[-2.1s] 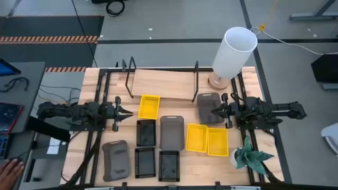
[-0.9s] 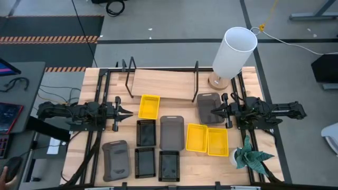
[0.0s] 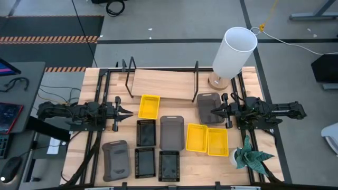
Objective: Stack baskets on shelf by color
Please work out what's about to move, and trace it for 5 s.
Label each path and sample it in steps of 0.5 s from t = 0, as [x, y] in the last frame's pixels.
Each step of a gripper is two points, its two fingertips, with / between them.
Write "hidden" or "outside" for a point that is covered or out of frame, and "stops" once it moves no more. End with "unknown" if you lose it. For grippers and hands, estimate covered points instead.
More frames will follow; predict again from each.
robot's right gripper: [210, 112]/[210, 111] [210, 112]/[210, 111] [210, 112]/[210, 111] [219, 103]/[218, 102] [214, 110]/[213, 109] [203, 120]/[203, 119] [209, 139]/[209, 139] [213, 154]/[214, 154] [213, 157]/[213, 156] [214, 155]/[214, 151] [217, 157]/[217, 153]

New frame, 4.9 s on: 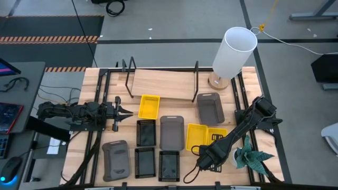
yellow basket: [218, 141] [218, 141] [218, 141] [218, 141] [218, 141] [220, 143] [214, 139] [203, 134] [199, 136] [200, 137] [201, 138]
robot's right gripper: [217, 157]/[217, 153] [216, 157]/[217, 154] [215, 157]/[216, 154] [214, 157]/[215, 153] [216, 156]/[216, 153] [217, 156]/[217, 156] [211, 151]/[211, 151] [196, 147]/[196, 147] [196, 148]/[196, 147] [198, 149]/[198, 149] [198, 151]/[199, 149]

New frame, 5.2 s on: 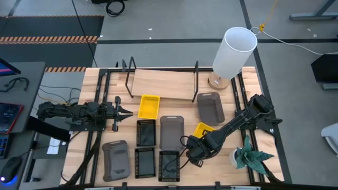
robot's right gripper: [198, 152]/[200, 149] [192, 148]/[193, 144] [169, 140]/[169, 137] [148, 127]/[149, 124] [149, 110]/[150, 107] [156, 108]/[157, 104] [155, 106]/[158, 101] [155, 106]/[160, 102] [154, 109]/[159, 105] [155, 107]/[157, 105] [154, 104]/[154, 104]

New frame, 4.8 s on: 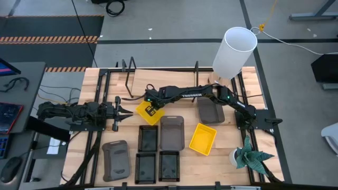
yellow basket: [150, 111] [150, 109] [151, 103] [158, 105] [182, 129] [199, 134] [204, 136] [207, 138] [205, 140] stops
robot's right gripper: [155, 106]/[155, 105] [154, 103]/[154, 102] [154, 96]/[155, 96] [162, 97]/[162, 97] [182, 119]/[182, 119] [192, 130]/[191, 129] [197, 134]/[196, 134] [200, 137]/[199, 136] [200, 140]/[198, 139] [199, 139]/[195, 136] [200, 138]/[198, 133]

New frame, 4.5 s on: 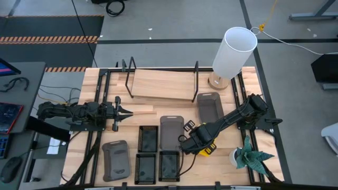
yellow basket: [204, 139] [204, 139] [204, 139] [204, 139] [204, 139] [204, 139] [204, 138] [205, 135] [207, 134] [209, 131] [212, 130]
robot's right gripper: [199, 139]/[195, 136] [200, 138]/[198, 133] [202, 136]/[204, 131] [203, 136]/[207, 133] [204, 131]/[207, 130] [196, 137]/[201, 136] [194, 139]/[200, 139] [198, 137]/[199, 137] [201, 136]/[201, 136] stops

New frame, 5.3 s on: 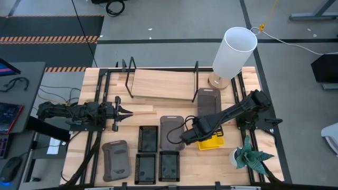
gray basket with handles: [172, 134] [172, 134] [172, 134] [172, 134] [172, 134] [172, 133] [172, 133] [172, 133] [173, 127] [173, 123] [175, 122]
robot's right gripper: [203, 137]/[204, 137] [204, 140]/[204, 140] [203, 142]/[206, 141] [186, 140]/[189, 139] [161, 148]/[163, 146] [166, 149]/[167, 148] [168, 151]/[170, 146] [171, 151]/[173, 145] [171, 144]/[173, 138] [172, 141]/[173, 136] [173, 140]/[173, 139]

